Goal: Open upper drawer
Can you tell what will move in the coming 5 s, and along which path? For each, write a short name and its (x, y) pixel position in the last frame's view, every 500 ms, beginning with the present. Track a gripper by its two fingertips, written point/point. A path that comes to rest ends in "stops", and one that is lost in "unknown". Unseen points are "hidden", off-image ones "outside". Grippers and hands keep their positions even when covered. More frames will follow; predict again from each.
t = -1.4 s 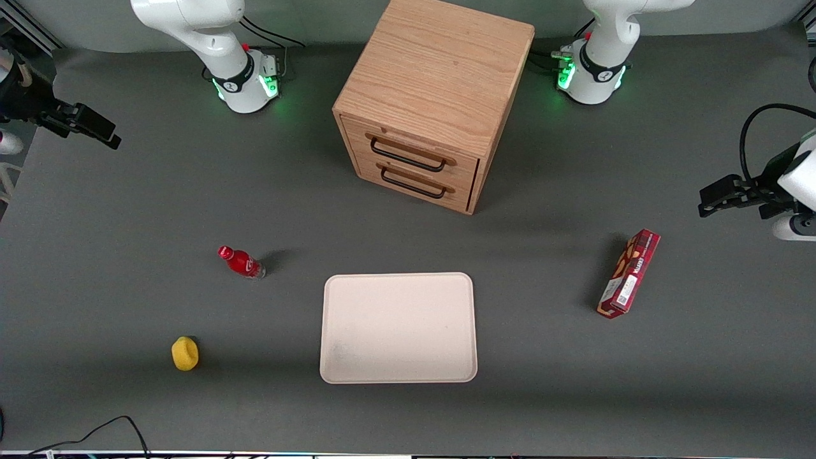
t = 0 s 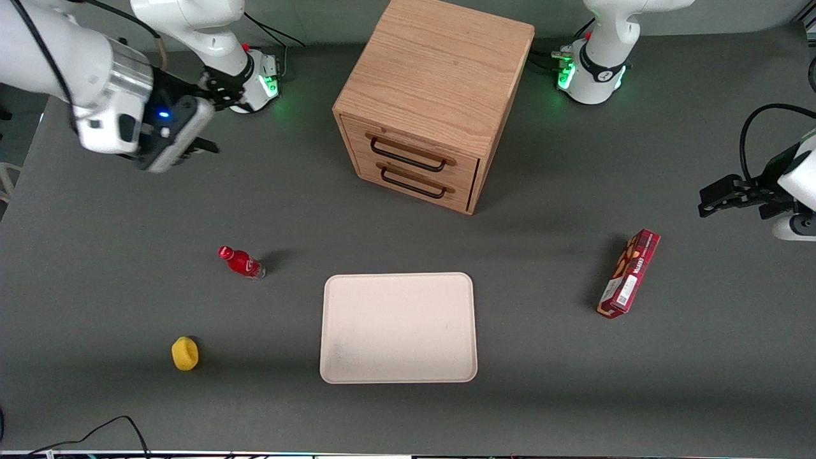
wooden upper drawer with black handle: (431, 103) (431, 103) (431, 103) (431, 103) (431, 103) (422, 123) (413, 143) (405, 161) (399, 176) (394, 186) (389, 196)
gripper: (218, 147)/(251, 111) (327, 166)/(348, 126) (375, 180)/(393, 142) (388, 185)/(406, 150) (394, 191)/(411, 156) (392, 206)/(410, 172) (383, 234)/(403, 201) (370, 253)/(391, 220) (354, 271)/(376, 238) (332, 293)/(355, 260) (297, 281)/(325, 243)

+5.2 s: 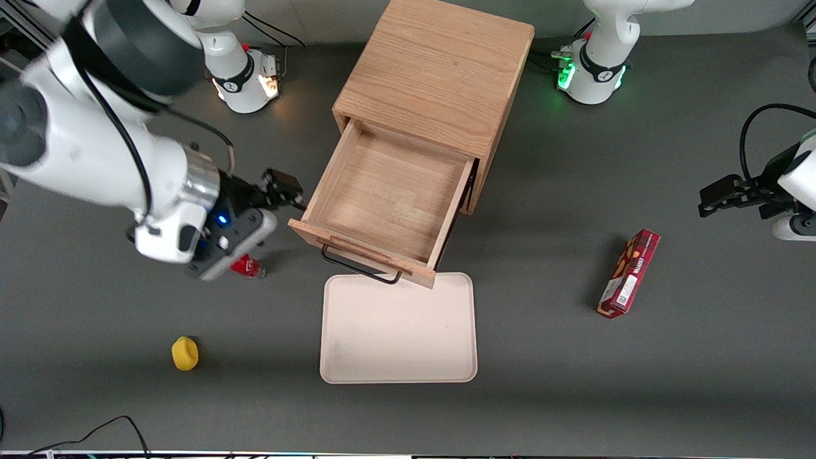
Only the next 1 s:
gripper: (263, 240)/(302, 208) (131, 135)/(186, 125) (106, 123)/(154, 125)

